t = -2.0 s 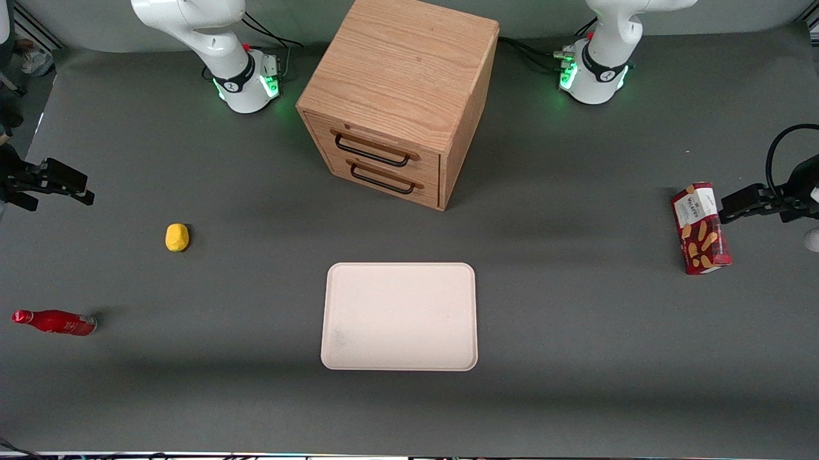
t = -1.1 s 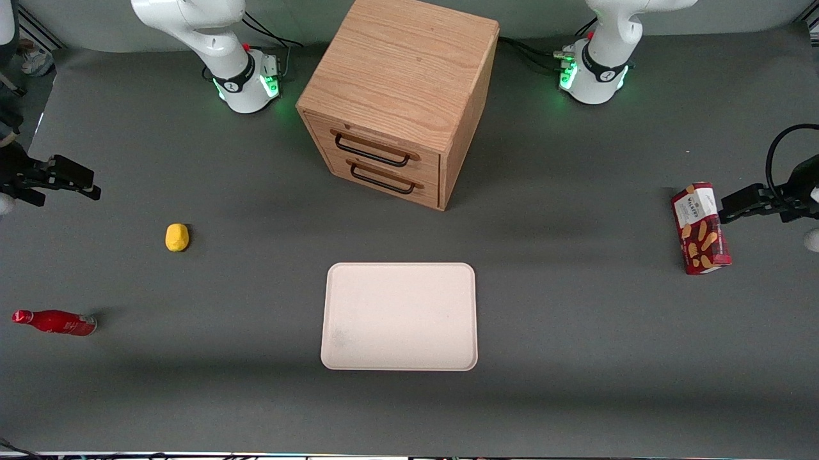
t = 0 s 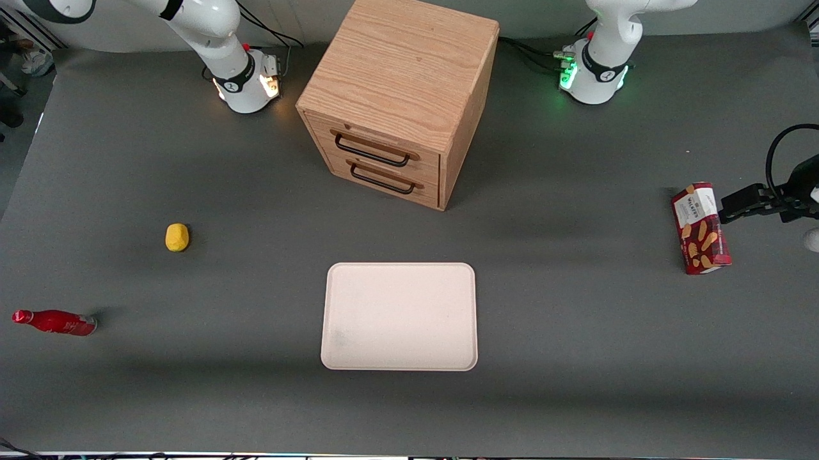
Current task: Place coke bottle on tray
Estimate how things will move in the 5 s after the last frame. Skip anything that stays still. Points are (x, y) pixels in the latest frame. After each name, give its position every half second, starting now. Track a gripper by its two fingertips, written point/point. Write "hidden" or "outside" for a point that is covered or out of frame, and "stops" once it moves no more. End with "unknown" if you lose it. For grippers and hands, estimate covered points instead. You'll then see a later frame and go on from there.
red coke bottle: (58, 322) (58, 322) (58, 322) (58, 322) (58, 322) (58, 322) (58, 322) (56, 320) (49, 314) (17, 287) (3, 249)
left gripper: outside outside outside outside outside (44, 319)/(47, 311) (37, 320)/(39, 312) (30, 319)/(33, 312) (24, 314)/(26, 306) outside outside

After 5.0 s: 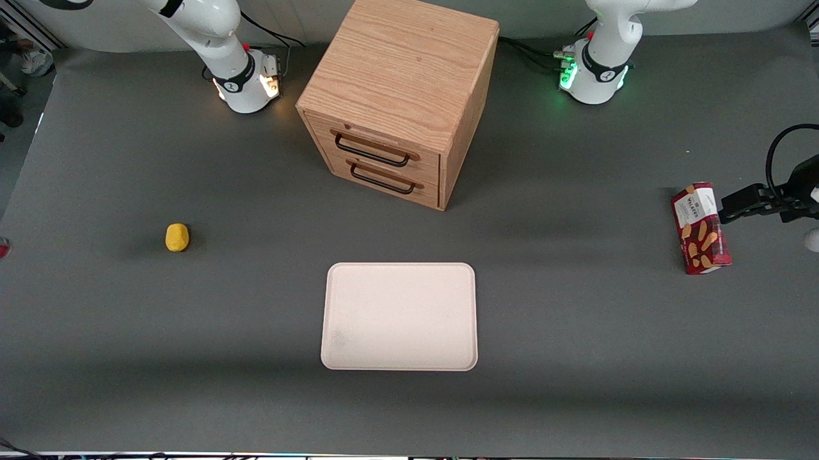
red coke bottle: (3, 247) (9, 231) (89, 238) (222, 229) (293, 237) (321, 272) (343, 304) stops
left gripper: outside outside (70, 230)/(76, 221) (204, 217)/(209, 210) (279, 227)/(284, 219) (312, 267)/(316, 258) (339, 304)/(342, 294) (337, 309)/(339, 299) (338, 310)/(340, 299) (313, 275)/(316, 265) (277, 240)/(280, 231)

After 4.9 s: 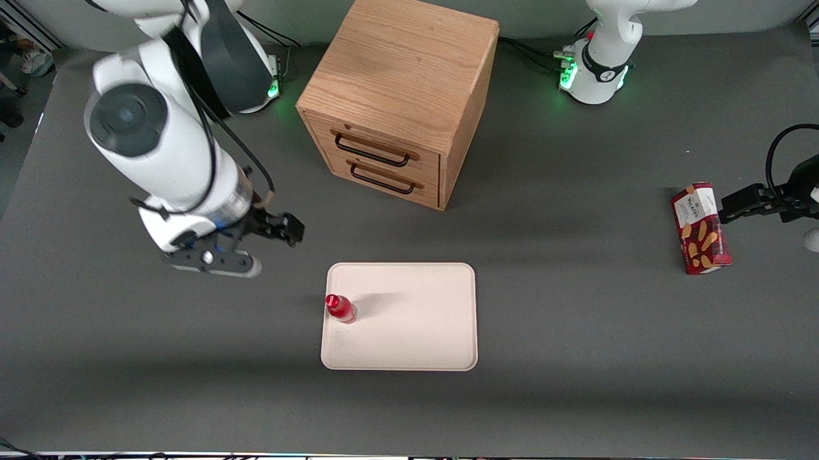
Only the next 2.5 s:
left gripper: (292, 244)/(296, 235) (226, 225)/(229, 216) (160, 206)/(162, 197) (101, 193)/(102, 184) (97, 207)/(100, 198) (96, 207)/(99, 198)

